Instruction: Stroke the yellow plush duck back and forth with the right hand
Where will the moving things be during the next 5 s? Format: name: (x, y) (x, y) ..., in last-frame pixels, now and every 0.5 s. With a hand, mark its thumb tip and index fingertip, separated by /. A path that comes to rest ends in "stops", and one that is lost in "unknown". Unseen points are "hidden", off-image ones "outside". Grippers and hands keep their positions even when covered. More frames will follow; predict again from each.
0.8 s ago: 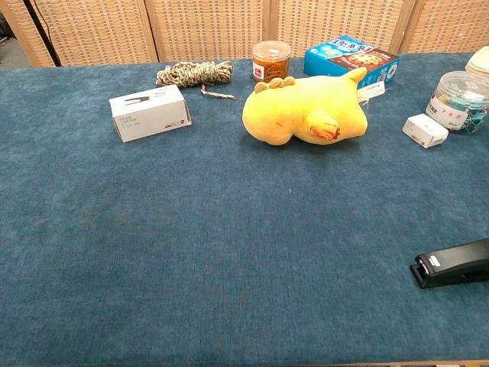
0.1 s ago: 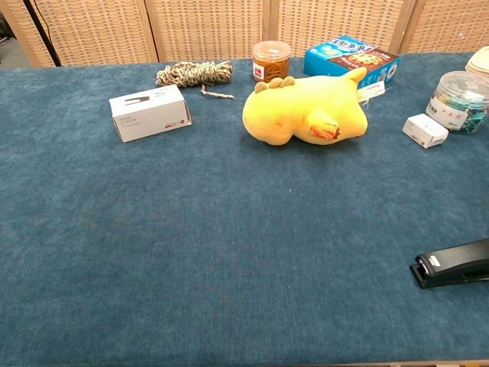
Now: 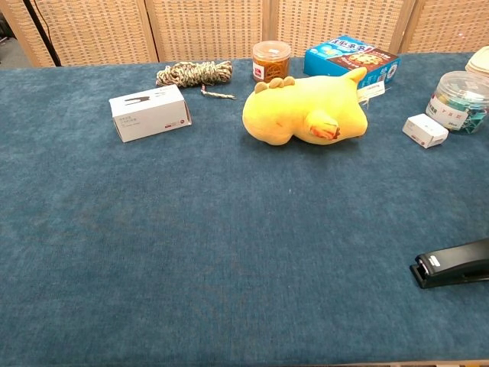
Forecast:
yellow plush duck: (305, 109) (305, 109) (305, 109) (305, 109) (305, 109) (305, 109) (305, 109) (305, 109) (306, 110) (316, 109) (319, 109)
right robot hand: outside (292, 128)/(283, 61) (198, 99)/(213, 48) (174, 98)/(198, 52) (191, 104)/(217, 65) (232, 91)/(258, 61) (231, 71)/(258, 43) (215, 77)/(241, 46) (215, 105)/(239, 70) (253, 98)/(278, 70) (273, 83)/(298, 64)

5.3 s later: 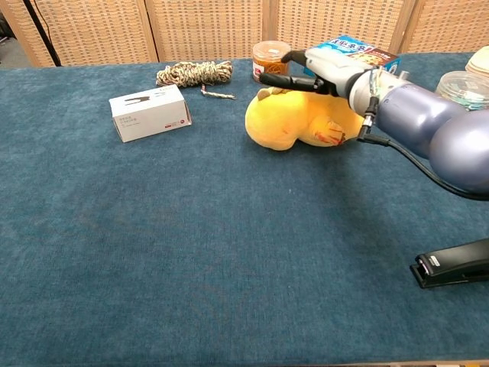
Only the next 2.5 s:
yellow plush duck: (308, 112) (308, 112) (311, 110) (321, 106) (312, 111) (309, 112)
right robot hand: (261, 77)/(283, 60) (216, 99)/(239, 64) (233, 110)/(258, 78) (274, 83)/(303, 66) (262, 74)/(287, 59) (256, 51)/(280, 28)

